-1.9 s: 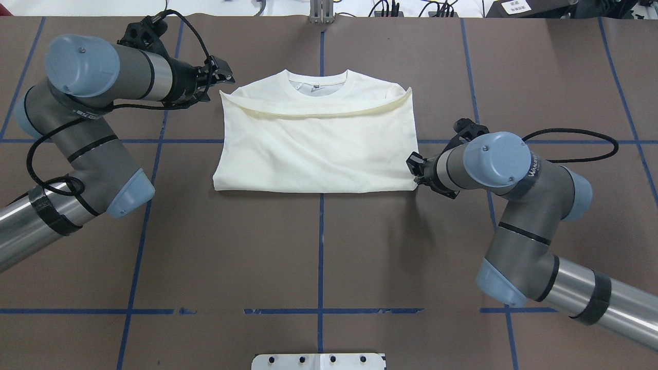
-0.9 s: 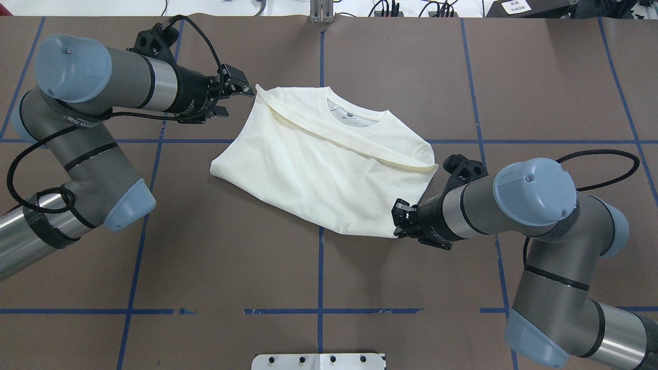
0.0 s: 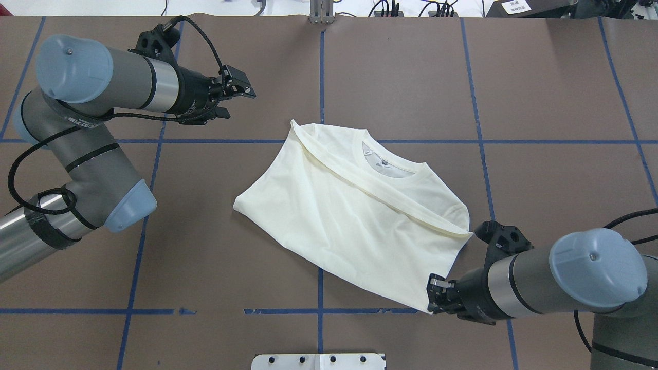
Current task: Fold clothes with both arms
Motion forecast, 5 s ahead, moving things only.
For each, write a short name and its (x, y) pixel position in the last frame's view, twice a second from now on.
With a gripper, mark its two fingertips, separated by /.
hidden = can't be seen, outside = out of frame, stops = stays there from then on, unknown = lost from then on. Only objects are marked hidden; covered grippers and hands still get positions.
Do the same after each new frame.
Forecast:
cream T-shirt: (358, 214) (378, 252) (381, 257) (384, 261) (387, 264) (387, 264) (385, 264) (369, 251) (333, 213) (325, 196) (324, 193)
robot's left gripper: (230, 112)/(254, 94) (241, 124)/(265, 103) (256, 179)/(283, 157) (254, 235)/(283, 214) (245, 253)/(275, 234) (245, 251)/(269, 236) (253, 244)/(257, 241) (245, 207)/(246, 206) (255, 111)/(256, 111) (275, 80)/(278, 79) (268, 95)/(291, 81)
robot's right gripper: (431, 306)/(432, 307) (449, 367)/(450, 368) outside (439, 281)/(478, 303) (438, 230)/(476, 250) (436, 225)/(473, 245) (436, 225)/(472, 244) (435, 224)/(472, 243) (425, 221)/(462, 240) (404, 216)/(441, 236) (361, 217)/(400, 232)

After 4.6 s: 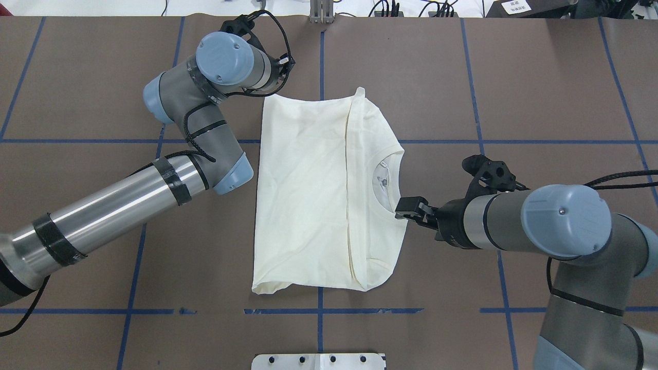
robot's left gripper: (278, 80)/(283, 76) (264, 99)/(286, 84) (253, 106)/(275, 91) stops
robot's right gripper: (399, 215)/(435, 234) (355, 220)/(394, 234) (344, 241)/(384, 235) (341, 253)/(378, 241) (353, 260)/(390, 247) (351, 261)/(388, 247) (381, 262)/(417, 249) (418, 263)/(456, 247) (373, 254)/(414, 262) (352, 250)/(381, 273) (362, 252)/(389, 275)

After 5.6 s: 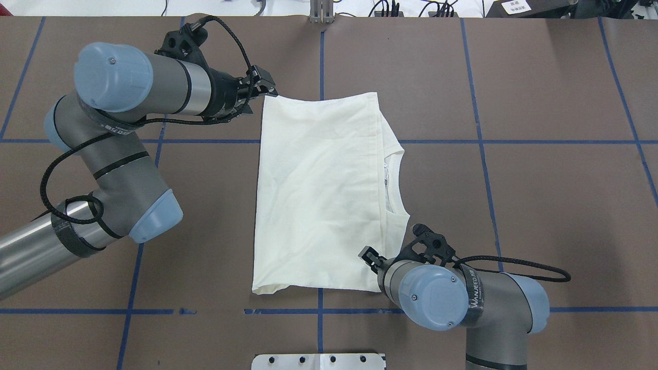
robot's left gripper: (252, 108)/(275, 91) (252, 108)/(275, 91) (252, 108)/(275, 91) (252, 122)/(275, 103) (257, 214)/(278, 195) (247, 270)/(268, 251) (246, 289)/(268, 271) (251, 300)/(270, 285) (252, 298)/(268, 286) (254, 293)/(265, 284) (261, 286)/(262, 285)
robot's right gripper: (370, 260)/(397, 282) (371, 264)/(395, 284) (379, 274)/(383, 277) stops

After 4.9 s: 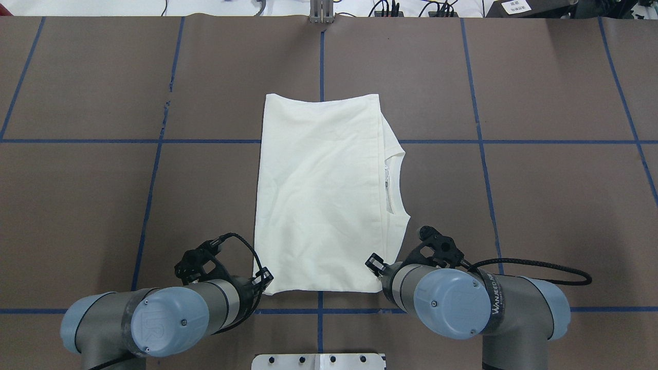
cream T-shirt: (327, 194) (322, 204) (325, 226) (327, 213) (330, 196) (331, 184) (331, 178) (330, 173) (326, 160) stops
robot's left gripper: (261, 287)/(262, 286) (246, 291)/(246, 290) (251, 305)/(252, 304) (253, 254)/(253, 253) (263, 196)/(264, 195) (272, 162)/(272, 161) (268, 135)/(268, 135) (267, 128)/(268, 128) (256, 108)/(259, 106) (253, 100)/(274, 87) (278, 148)/(280, 147)
robot's right gripper: (382, 276)/(383, 276) (384, 277)/(385, 278) (381, 302)/(382, 302) (386, 263)/(386, 263) (389, 204)/(389, 205) (379, 163)/(380, 164) (374, 137)/(375, 138) (374, 131)/(374, 131) (374, 121)/(375, 121) (368, 90)/(387, 111) (377, 79)/(402, 107)

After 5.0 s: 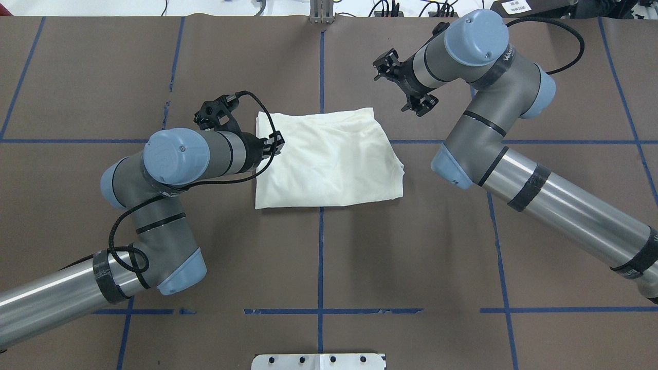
robot's left gripper: (278, 149)/(279, 148) (272, 168)/(272, 168) (266, 167)/(266, 167) (238, 153)/(238, 152) (144, 126)/(144, 126) (23, 102)/(23, 102) outside outside outside outside outside
robot's right gripper: (377, 79)/(402, 107) (379, 79)/(405, 107) (379, 79)/(405, 107) (404, 80)/(431, 107) (491, 79)/(522, 99) (608, 78)/(644, 88) (644, 81)/outside outside outside outside outside

